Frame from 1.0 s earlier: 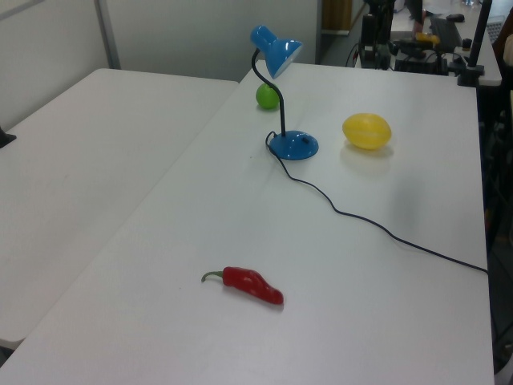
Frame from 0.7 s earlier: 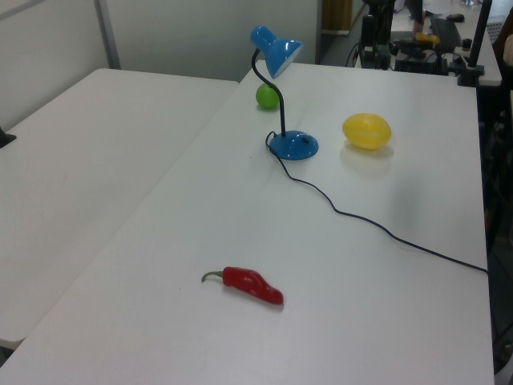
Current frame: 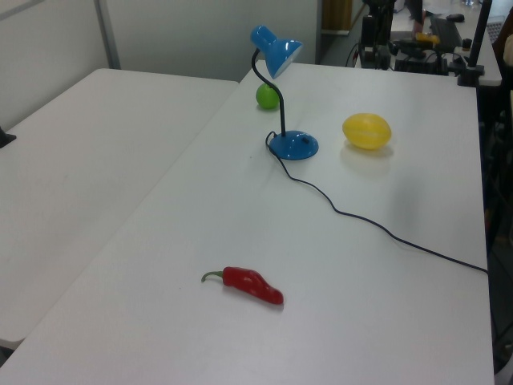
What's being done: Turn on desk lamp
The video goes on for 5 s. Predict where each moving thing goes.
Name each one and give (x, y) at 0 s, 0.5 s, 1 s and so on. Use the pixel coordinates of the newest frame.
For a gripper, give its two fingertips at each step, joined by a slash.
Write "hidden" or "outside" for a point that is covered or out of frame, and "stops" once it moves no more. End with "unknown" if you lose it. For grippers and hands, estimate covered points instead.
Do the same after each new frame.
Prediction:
gripper: (381, 45)/(370, 61) (380, 50)/(371, 62) (375, 59)/(375, 59) (371, 70)/(370, 70) (353, 100)/(353, 100) (329, 124)/(329, 124) (314, 130)/(313, 130) (311, 133)/(311, 133) (307, 135)/(306, 135) stops

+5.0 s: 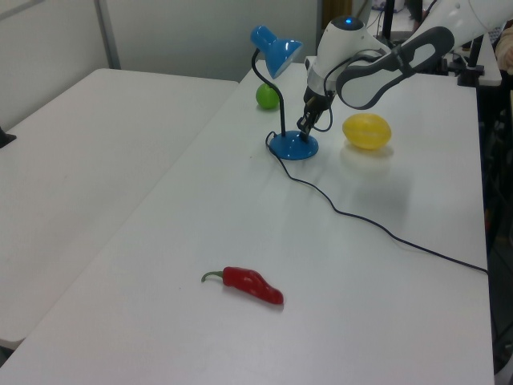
gripper: (303, 137)/(303, 137) (301, 137)/(301, 137) (301, 137)/(301, 137) (301, 137)/(301, 137) (301, 137)/(301, 137) (301, 137)/(301, 137) (307, 138)/(306, 138) (329, 130)/(329, 130) (362, 95)/(362, 95) (383, 68)/(382, 69) (387, 62)/(380, 73)

